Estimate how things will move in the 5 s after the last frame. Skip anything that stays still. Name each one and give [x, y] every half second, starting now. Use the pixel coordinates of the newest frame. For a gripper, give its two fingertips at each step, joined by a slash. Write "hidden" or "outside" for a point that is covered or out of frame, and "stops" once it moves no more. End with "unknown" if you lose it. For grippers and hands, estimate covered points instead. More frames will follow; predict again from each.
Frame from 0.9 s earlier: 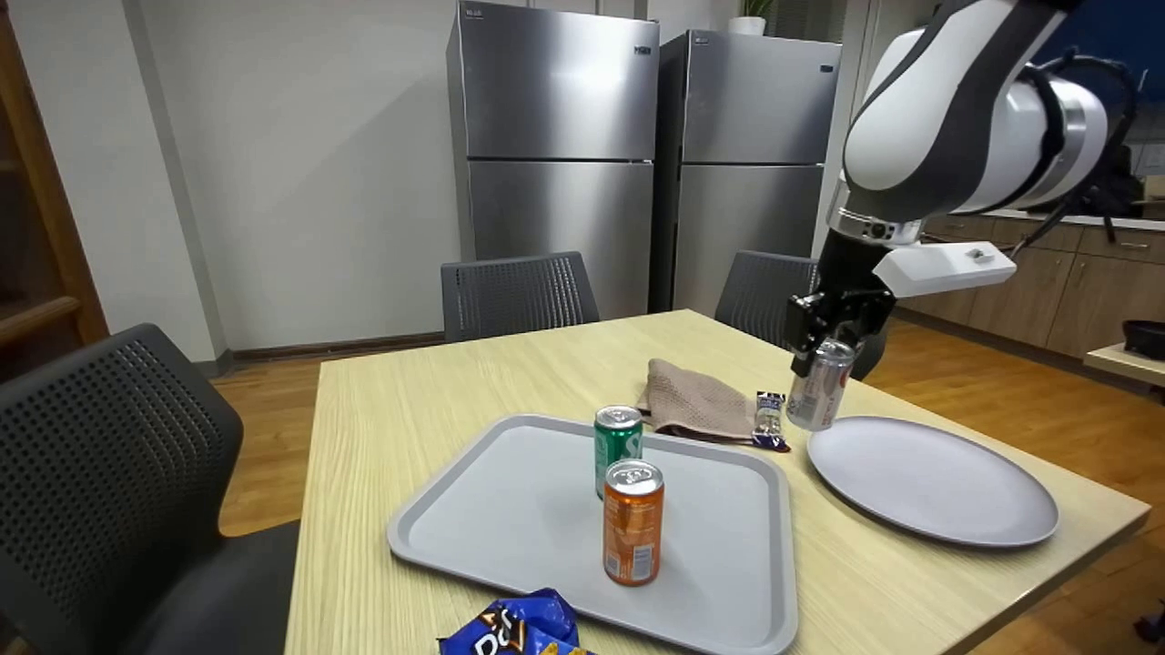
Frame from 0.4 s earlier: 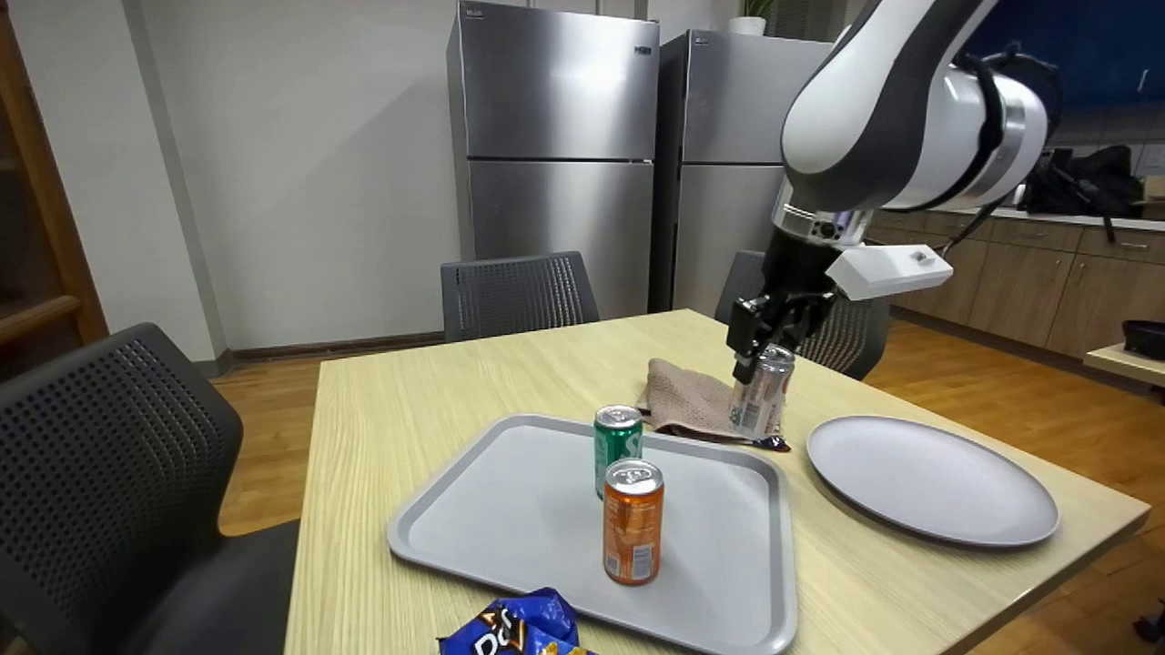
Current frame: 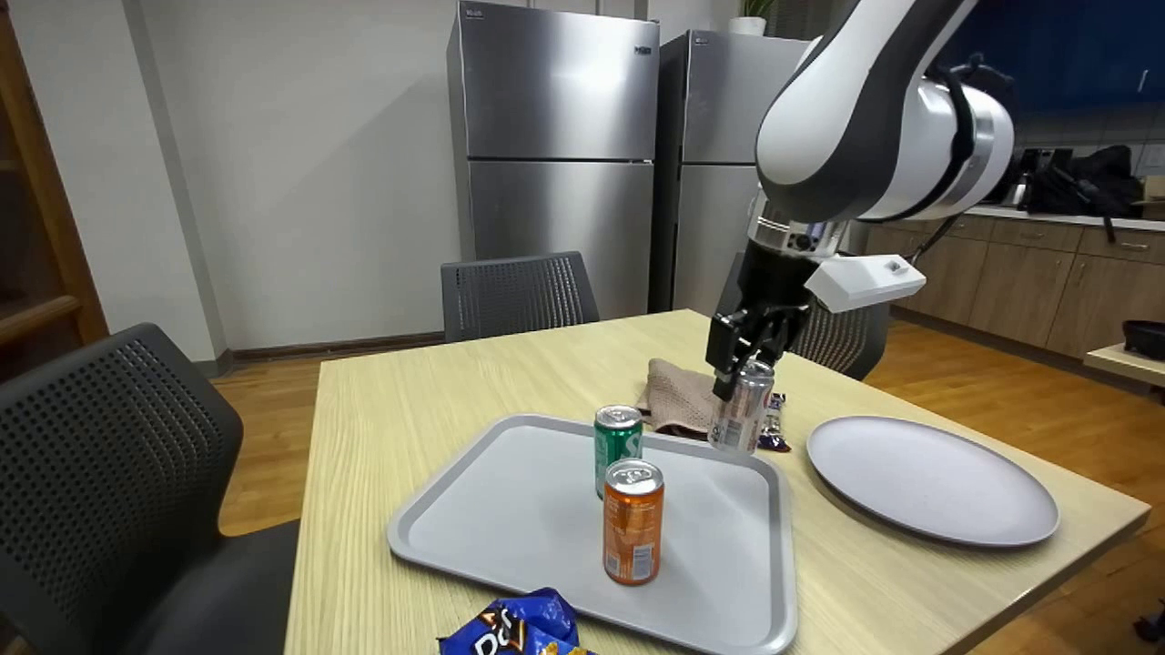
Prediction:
silver soda can: [743, 409] [737, 432] [732, 445] [736, 453] [738, 459] [731, 464] stops
gripper: [754, 383]/[724, 397] [746, 405]/[720, 424] [740, 414]/[717, 436] [742, 421]/[721, 446] [742, 427]/[720, 452] [738, 431]/[716, 456] [731, 435]/[708, 460] [730, 417]/[694, 453] [718, 369]/[681, 401] [719, 345]/[674, 369] [744, 309]/[694, 328]

